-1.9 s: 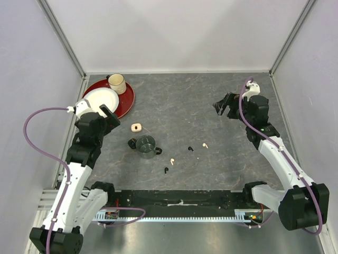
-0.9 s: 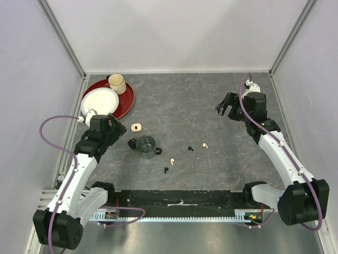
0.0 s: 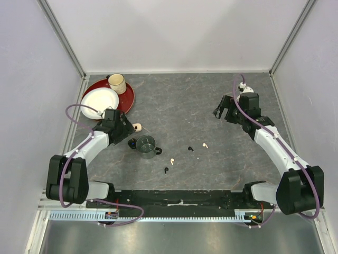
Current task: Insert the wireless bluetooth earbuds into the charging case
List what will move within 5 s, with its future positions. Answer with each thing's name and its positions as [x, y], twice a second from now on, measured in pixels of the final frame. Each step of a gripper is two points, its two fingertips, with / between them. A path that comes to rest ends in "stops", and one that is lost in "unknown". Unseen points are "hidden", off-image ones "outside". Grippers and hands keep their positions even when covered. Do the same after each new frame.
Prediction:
black charging case: [133, 143] [133, 143] [133, 143] [133, 143] [133, 143] [133, 143] [128, 138] [121, 131] [145, 130] [171, 129] [189, 128]
robot's left gripper: [121, 139]/[133, 131] [126, 142]/[137, 134] [126, 145]/[137, 137] [126, 147]/[136, 139] [127, 146]/[136, 140] [128, 144]/[136, 139] [123, 145]/[130, 140] [114, 131]/[120, 126] [156, 127]/[163, 124] [181, 122]/[188, 120] [187, 126]/[194, 123]
robot's right gripper: [214, 112]/[230, 117] [214, 112]/[229, 116] [213, 112]/[229, 116] [213, 113]/[228, 117] [212, 113]/[227, 118] [212, 113]/[227, 118] [212, 114]/[227, 118] [212, 113]/[227, 118] [218, 113]/[234, 119] [214, 118]/[228, 124] [210, 122]/[225, 126]

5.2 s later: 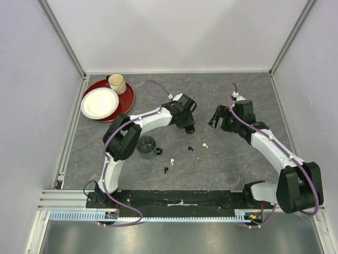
dark green mug: [147, 147] [147, 147] [147, 147] [147, 147] [147, 147] [147, 147] [151, 141] [162, 124] [160, 114] stops
robot's left gripper: [186, 127]/[193, 124] [183, 128]/[193, 125] [173, 121]/[187, 116] [141, 134]/[157, 130] [130, 153]/[147, 149] [139, 156]/[156, 154] [142, 152]/[158, 150] [155, 133]/[170, 130] [154, 119]/[169, 115] [147, 119]/[163, 114] [143, 120]/[159, 115]
robot's right gripper: [209, 123]/[224, 127] [206, 127]/[221, 130] [204, 128]/[219, 130] [195, 131]/[209, 133] [196, 129]/[210, 131] [196, 129]/[211, 131] [197, 129]/[212, 130] [198, 129]/[213, 131] [197, 128]/[212, 130] [188, 127]/[202, 129] [182, 127]/[195, 128]

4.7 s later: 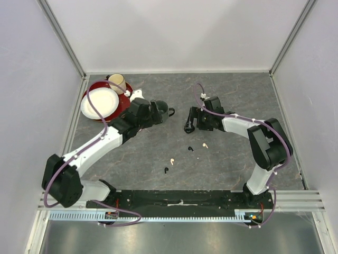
black charging case: [189, 129] [189, 129] hidden hidden hidden hidden [183, 125] [183, 125] [182, 126] stops
robot's left gripper: [145, 121]/[161, 116] [143, 120]/[159, 116] [143, 121]/[159, 116] [142, 121]/[158, 116] [141, 122]/[157, 118] [139, 123]/[156, 119] [139, 124]/[156, 119] [158, 121]/[172, 120] [163, 118]/[174, 119] [169, 119]/[178, 121] [174, 123]/[183, 124]
robot's right gripper: [186, 127]/[199, 128] [180, 129]/[192, 129] [178, 136]/[189, 133] [183, 132]/[195, 123] [183, 135]/[192, 125] [183, 134]/[189, 128] [183, 134]/[188, 128] [179, 127]/[183, 119] [181, 131]/[186, 123] [181, 133]/[185, 124] [180, 135]/[184, 126]

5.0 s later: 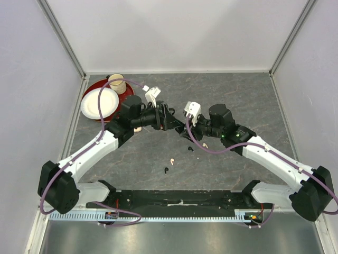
black charging case: [181, 128] [181, 128] [181, 128] [174, 127] [164, 127] [161, 126] stops
robot's left gripper: [174, 123]/[182, 124] [177, 128]/[184, 129] [181, 129]/[184, 130] [176, 128]/[179, 129] [164, 128]/[167, 130] [161, 125]/[164, 129] [162, 125]/[165, 129] [164, 126]/[166, 130] [164, 126]/[166, 130] [164, 124]/[167, 130] [167, 125]/[169, 128]
robot's right gripper: [180, 134]/[184, 126] [180, 135]/[184, 127] [180, 135]/[184, 127] [180, 131]/[190, 118] [179, 118]/[191, 116] [175, 119]/[177, 127] [169, 121]/[169, 131] [164, 123]/[163, 132] [162, 125]/[161, 132] stops

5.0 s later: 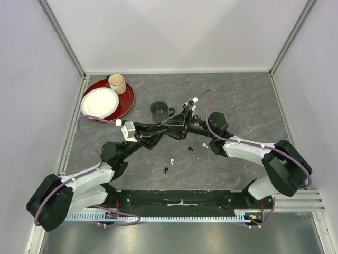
black charging case: [161, 128] [162, 130] [161, 135] [162, 137] [162, 137] [161, 138] [161, 138] [160, 137] stops
robot's left gripper: [167, 125]/[169, 128] [166, 127]/[168, 131] [165, 134]/[167, 137] [166, 136]/[168, 140] [167, 137]/[169, 141] [166, 137]/[167, 141] [167, 140]/[168, 144] [164, 137]/[166, 142] stops
robot's right gripper: [161, 125]/[160, 131] [161, 124]/[165, 130] [169, 131]/[179, 124] [166, 137]/[176, 130] [164, 139]/[174, 133] [163, 139]/[172, 133] [161, 134]/[170, 129] [163, 130]/[170, 128] [163, 134]/[167, 136] [161, 135]/[163, 137] [160, 137]/[162, 139]

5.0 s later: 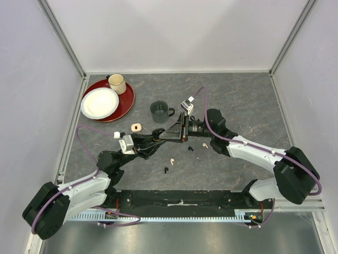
black charging case: [158, 134] [158, 133] [158, 133] [158, 134] [151, 135] [146, 137] stops
robot's left gripper: [164, 135]/[166, 139] [164, 134]/[166, 138] [165, 135]/[167, 139] [164, 134]/[166, 138] [156, 134]/[159, 138] [152, 135]/[155, 140] stops
robot's right gripper: [160, 137]/[162, 139] [161, 137]/[162, 138] [162, 137]/[164, 137] [162, 136]/[168, 137] [186, 129]/[198, 128] [192, 138]/[201, 136] [189, 147]/[198, 143] [187, 148]/[195, 144] [187, 148]/[194, 144] [188, 148]/[193, 145] [190, 146]/[192, 145]

